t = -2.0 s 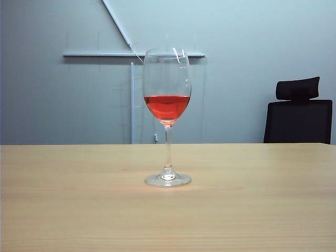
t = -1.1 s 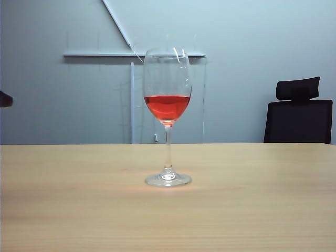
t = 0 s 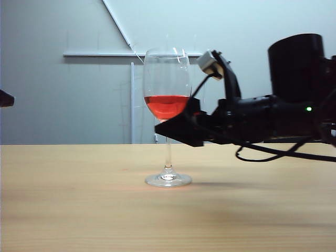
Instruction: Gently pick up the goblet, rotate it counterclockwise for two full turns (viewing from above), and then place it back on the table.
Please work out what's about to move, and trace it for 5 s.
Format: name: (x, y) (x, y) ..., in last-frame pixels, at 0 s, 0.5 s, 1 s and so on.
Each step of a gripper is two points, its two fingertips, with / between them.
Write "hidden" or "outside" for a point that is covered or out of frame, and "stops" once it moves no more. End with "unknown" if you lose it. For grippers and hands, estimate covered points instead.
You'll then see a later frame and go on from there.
goblet with red liquid: (167, 117) (163, 117) (161, 117) (160, 115) (166, 109) (181, 90) (190, 88) (183, 78) (182, 64) (194, 64) (220, 87)
robot's left gripper: (13, 101)/(13, 101) (13, 101)/(13, 101) (13, 101)/(13, 101) (13, 101)/(13, 101) (13, 101)/(13, 101) (13, 101)/(13, 101) (13, 95)/(13, 95) (10, 82)/(10, 82) stops
robot's right gripper: (156, 129)/(179, 131) (141, 134)/(161, 135) (146, 134)/(163, 137) (145, 133)/(152, 134) (159, 132)/(161, 132) (175, 110)/(178, 112) (184, 107)/(186, 108) (186, 97)/(188, 96) (179, 90)/(182, 89) (189, 72)/(192, 73) (207, 105)/(210, 106)

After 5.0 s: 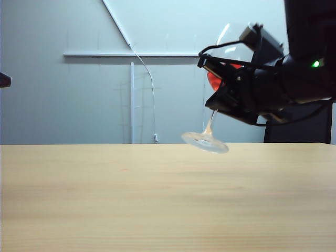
goblet with red liquid: (221, 87) (196, 90) (171, 93) (167, 77) (180, 74) (178, 88) (172, 107) (167, 115) (164, 118) (171, 115) (174, 113)
robot's left gripper: (10, 82)/(10, 82) (10, 82)/(10, 82) (10, 82)/(10, 82) (7, 70)/(7, 70) stops
robot's right gripper: (208, 104)/(210, 106) (185, 107)/(187, 108) (166, 109)/(169, 110) (163, 95)/(166, 95) (177, 89)/(180, 90) (166, 101)/(169, 102) (161, 122)/(164, 123) (157, 131)/(159, 131) (155, 132)/(157, 132) (162, 137)/(165, 138) (163, 139)/(166, 139)

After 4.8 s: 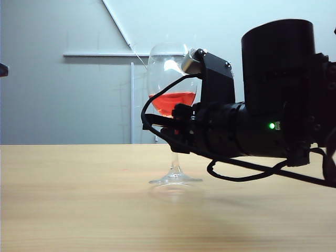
goblet with red liquid: (174, 113) (175, 113) (174, 112) (171, 113) (168, 114) stops
robot's left gripper: (7, 71)/(7, 71) (7, 71)/(7, 71) (7, 71)/(7, 71) (7, 71)/(7, 71) (7, 71)/(7, 71) (7, 71)/(7, 71) (7, 71)/(7, 71) (4, 72)/(4, 72) outside outside outside
robot's right gripper: (164, 139)/(166, 139) (164, 137)/(166, 137) (162, 139)/(165, 139) (160, 153)/(165, 154) (159, 156)/(167, 157) (162, 161)/(170, 162) (165, 162)/(179, 163) (180, 132)/(195, 134) (246, 54)/(247, 54) (287, 15)/(287, 15) (298, 15)/(298, 15)

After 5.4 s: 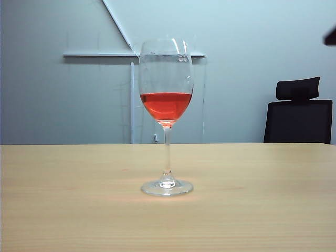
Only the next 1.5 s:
robot's right gripper: (328, 38)/(329, 38) outside outside outside

